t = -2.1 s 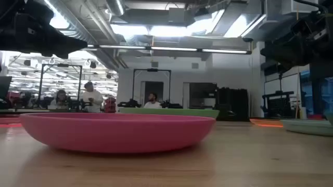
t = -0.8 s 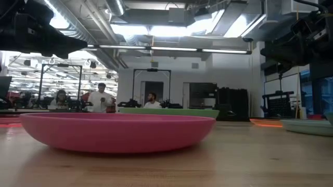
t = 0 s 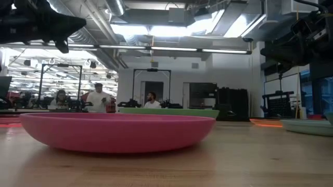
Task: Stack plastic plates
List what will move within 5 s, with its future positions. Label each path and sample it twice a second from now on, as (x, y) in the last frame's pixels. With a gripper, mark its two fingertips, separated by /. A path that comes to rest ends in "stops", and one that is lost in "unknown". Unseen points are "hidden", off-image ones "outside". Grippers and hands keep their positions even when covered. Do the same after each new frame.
dark green plate: (331, 118) (331, 118) (331, 118) (331, 118) (331, 118) (331, 118) (329, 118) (328, 118) (316, 105) (304, 91) (260, 77)
robot's left gripper: (86, 21)/(86, 20) (93, 17)/(93, 17) (99, 6)/(99, 6) outside outside (121, 1)/(121, 1) (124, 11)/(124, 11) stops
robot's right gripper: (262, 53)/(262, 53) (261, 49)/(261, 50) (263, 22)/(263, 22) (271, 27)/(271, 28) (294, 61)/(283, 66) outside/(314, 113) outside/(325, 126) outside/(332, 125) (315, 104)/(315, 104) (267, 78)/(267, 78) (235, 62)/(235, 62)

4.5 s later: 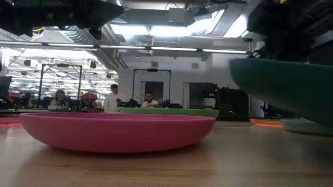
dark green plate: (304, 91) (260, 77) (216, 64) (194, 71) (178, 84) (171, 95) (168, 108) (168, 111) stops
robot's left gripper: (124, 10)/(124, 10) (124, 9)/(124, 9) (124, 10)/(124, 10) (124, 10)/(124, 10) (124, 10)/(124, 10) (125, 10)/(124, 10) (124, 8)/(124, 8) (124, 8)/(124, 8) (130, 3)/(130, 3) (157, 17)/(157, 17) (161, 46)/(161, 46)
robot's right gripper: (267, 78)/(267, 78) (235, 62)/(235, 62) (215, 56)/(215, 56) (207, 65)/(207, 65) (197, 77)/(197, 77) (192, 89)/(192, 89) (191, 90)/(194, 93) (191, 78)/(193, 81) (185, 60)/(185, 64) (200, 51)/(194, 57) (252, 94)/(242, 96)

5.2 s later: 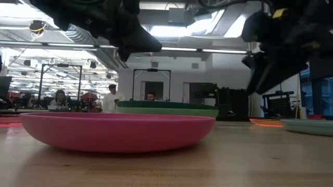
large opaque pink plate: (118, 132) (118, 132) (118, 132) (118, 132) (100, 135) (95, 130) (138, 91) (182, 52) (174, 77) (171, 96) (170, 102)
robot's left gripper: (161, 49)/(162, 47) (132, 81)/(133, 76) (103, 101)/(104, 98) (98, 111)/(100, 107) (98, 131)/(99, 128) (101, 128)/(101, 127) (119, 91)/(119, 91) (158, 54)/(158, 54) (153, 71)/(153, 71) (151, 88)/(151, 88) (144, 94)/(148, 93)
robot's right gripper: (257, 92)/(248, 93) (238, 85)/(230, 87) (239, 102)/(231, 103) (237, 101)/(229, 101) (237, 100)/(229, 101) (237, 101)/(229, 101) (237, 100)/(229, 101) (254, 70)/(245, 73) (259, 61)/(253, 63) (266, 79)/(260, 80) (278, 96)/(271, 98)

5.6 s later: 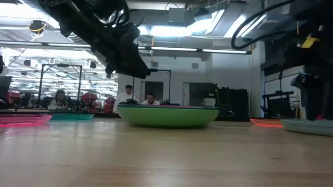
pale grey-green plate: (318, 127) (308, 124) (297, 122) (273, 103) (226, 75) (187, 81) (172, 90) hidden hidden hidden hidden
robot's left gripper: (146, 77)/(150, 74) (146, 77)/(150, 74) (147, 76)/(151, 72) (153, 53)/(154, 47) (157, 36)/(158, 29) (162, 9)/(162, 1) stops
robot's right gripper: (329, 119)/(313, 120) outside/(318, 131) (326, 136)/(324, 135) (299, 104)/(299, 104) (243, 68)/(243, 68) (189, 74)/(189, 74) (181, 94)/(181, 94) (202, 73)/(198, 73) (242, 74)/(241, 70) (253, 104)/(257, 101) (255, 117)/(259, 114)

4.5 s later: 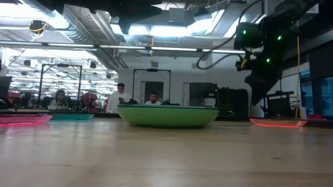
translucent orange plate: (278, 123) (278, 123) (285, 122) (278, 121) (271, 121) (253, 113) (218, 96) (186, 90) (177, 104) hidden hidden
robot's left gripper: (162, 10)/(162, 2) (162, 11)/(162, 3) (162, 11)/(162, 3) (162, 11)/(162, 3) (162, 11)/(162, 3) (162, 11)/(162, 3) (162, 12)/(162, 3) (162, 12)/(162, 4) (161, 15)/(161, 7) (156, 30)/(156, 23) (134, 72)/(137, 70)
robot's right gripper: (253, 104)/(257, 101) (255, 117)/(259, 114) (256, 124)/(259, 121) (258, 124)/(261, 121) (260, 122)/(260, 122) (253, 116)/(253, 116) (223, 92)/(223, 92) (194, 78)/(194, 78) (184, 92)/(183, 92) (198, 73)/(192, 75) (246, 68)/(226, 70)

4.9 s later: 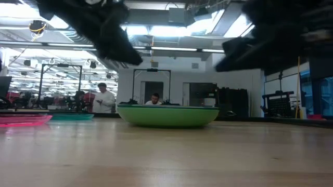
translucent teal plate: (70, 116) (70, 116) (70, 116) (70, 116) (76, 114) (84, 112) (114, 95) (157, 78) (172, 90) (170, 97) (170, 99)
robot's left gripper: (139, 65)/(142, 62) (101, 97)/(106, 98) (85, 107)/(90, 110) (85, 115)/(89, 118) (84, 117)/(86, 119) (89, 115)/(89, 115) (124, 90)/(124, 90) (161, 62)/(161, 62) (171, 81)/(171, 81) (166, 90)/(166, 90) (160, 83)/(160, 84)
robot's right gripper: (234, 66)/(217, 69) (238, 54)/(221, 58) (214, 58)/(206, 61) (208, 60)/(202, 62) (209, 62)/(203, 64) stops

